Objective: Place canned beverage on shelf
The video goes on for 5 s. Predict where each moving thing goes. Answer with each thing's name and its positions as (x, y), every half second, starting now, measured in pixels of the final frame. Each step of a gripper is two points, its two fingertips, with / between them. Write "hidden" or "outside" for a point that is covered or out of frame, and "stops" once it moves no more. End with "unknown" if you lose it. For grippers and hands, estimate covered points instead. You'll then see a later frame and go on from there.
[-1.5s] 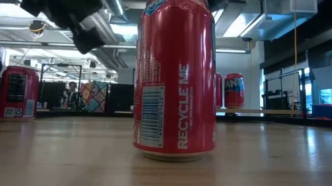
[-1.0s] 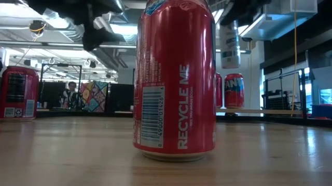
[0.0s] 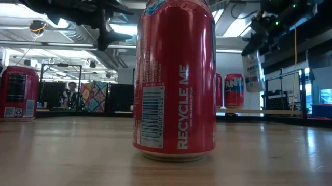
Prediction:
white Celsius can: (253, 70) (254, 77) (254, 84) (255, 87) stops
robot's left gripper: (133, 37)/(134, 15) (133, 36)/(134, 14) (133, 35)/(135, 13) (133, 35)/(135, 14) (133, 35)/(135, 14) (133, 35)/(135, 13) (133, 35)/(135, 13) (133, 35)/(135, 13) (134, 35)/(131, 15) (131, 33)/(130, 8) (115, 42)/(111, 1)
robot's right gripper: (244, 54)/(249, 58) (246, 66)/(251, 69) (245, 71)/(250, 74) (244, 73)/(250, 76) (244, 73)/(250, 77) (244, 73)/(251, 77) (247, 76)/(256, 81) (243, 60)/(251, 67) (213, 13)/(218, 32) outside/(220, 14) outside/(252, 16)

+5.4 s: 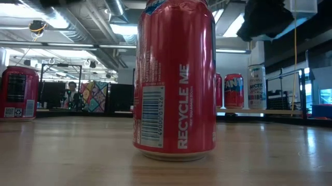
white Celsius can: hidden hidden hidden hidden hidden (54, 47) (76, 61) (93, 73) stops
robot's left gripper: outside outside outside outside outside (46, 23)/(60, 10) (79, 45)/(92, 31) (86, 32)/(103, 7) outside (58, 56)/(45, 38) (85, 65)/(74, 45)
robot's right gripper: outside/(240, 32) outside/(239, 24) outside/(243, 34) outside/(244, 35) outside/(245, 35) outside/(246, 48) (267, 0)/(246, 50) (274, 2)/(250, 52) outside/(230, 17) outside/(148, 34) (90, 17)/(114, 52)

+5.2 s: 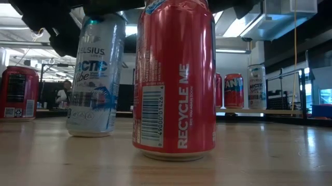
white Celsius can: (96, 73) (112, 70) (181, 41) (241, 48) (264, 70) (264, 81) (263, 85) stops
robot's left gripper: (92, 60)/(81, 37) (86, 58)/(68, 30) (82, 8)/outside (98, 9)/outside (113, 14)/outside (121, 20)/outside (122, 21)/outside (123, 21)/outside (124, 20)/outside (129, 19)/outside (115, 22)/outside
robot's right gripper: (87, 11)/(111, 46) (94, 26)/(108, 44) outside/(173, 5) (238, 27)/(241, 33) (257, 48)/(261, 52) (257, 60)/(262, 63) (253, 66)/(259, 69) (253, 67)/(261, 70) (252, 61)/(262, 66) (250, 17)/(250, 36) outside/(239, 24)

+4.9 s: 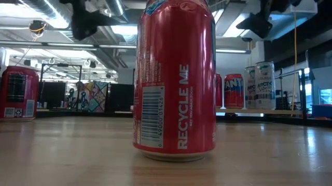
blue and silver Red Bull can: hidden hidden hidden hidden hidden hidden (302, 81) (302, 94) stops
robot's left gripper: (119, 24)/outside outside outside outside outside outside (63, 2)/outside (65, 3)/outside (60, 1)/outside outside (59, 1)/outside
robot's right gripper: outside/(237, 25) outside outside outside outside outside (313, 61)/(291, 67) (325, 49)/(285, 61) (284, 13)/(295, 25) (285, 49)/(305, 58) (296, 68)/(308, 73)

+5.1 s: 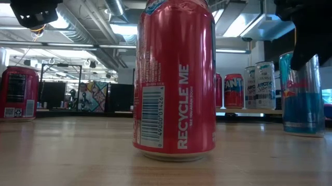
blue and silver Red Bull can: (302, 94) (250, 63) (215, 60) hidden hidden hidden hidden hidden hidden hidden hidden
red strawberry Fanta can: (175, 78) (175, 78) (175, 78) (175, 78) (175, 78) (175, 78) (175, 78) (175, 78) (176, 77) (175, 77) (162, 76)
robot's left gripper: (60, 2)/outside outside (118, 16)/outside (126, 25)/outside (127, 27)/outside (126, 25)/outside (104, 31)/outside (101, 57)/outside (137, 102)/(137, 59) (122, 113)/(124, 90) (128, 94)/(126, 51)
robot's right gripper: (296, 68)/(305, 72) (249, 42)/(250, 45) (209, 51)/(210, 54) (193, 68)/(195, 70) (190, 71)/(194, 74) (192, 40)/(194, 51) (200, 0)/(193, 29) (237, 43)/(238, 71) (200, 77)/(211, 101) (229, 56)/(229, 100) (196, 82)/(209, 107)

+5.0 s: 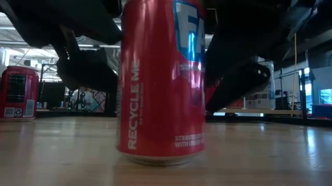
white Celsius can: (265, 85) (265, 85) (265, 85) (265, 85) (265, 85) (265, 85) (265, 85) (266, 86) (278, 100) (280, 101) (280, 101)
red strawberry Fanta can: (162, 76) (159, 74) (132, 75) (128, 76) (134, 78) (184, 57) (232, 58) (237, 86) (236, 88) (234, 90) (234, 90)
robot's left gripper: (127, 93)/(123, 48) (122, 97)/(122, 73) (91, 97)/(66, 66) (107, 87)/(89, 54) (106, 89)/(87, 56) (69, 7)/outside outside (114, 16)/outside (120, 23)/outside stops
robot's right gripper: (198, 82)/(210, 108) (228, 59)/(224, 102) outside/(174, 47) outside/(133, 37) (106, 17)/(126, 53) outside/(184, 19) (222, 43)/(228, 49) (228, 73)/(236, 76) (228, 75)/(235, 78) (225, 78)/(233, 81) (225, 80)/(236, 83)

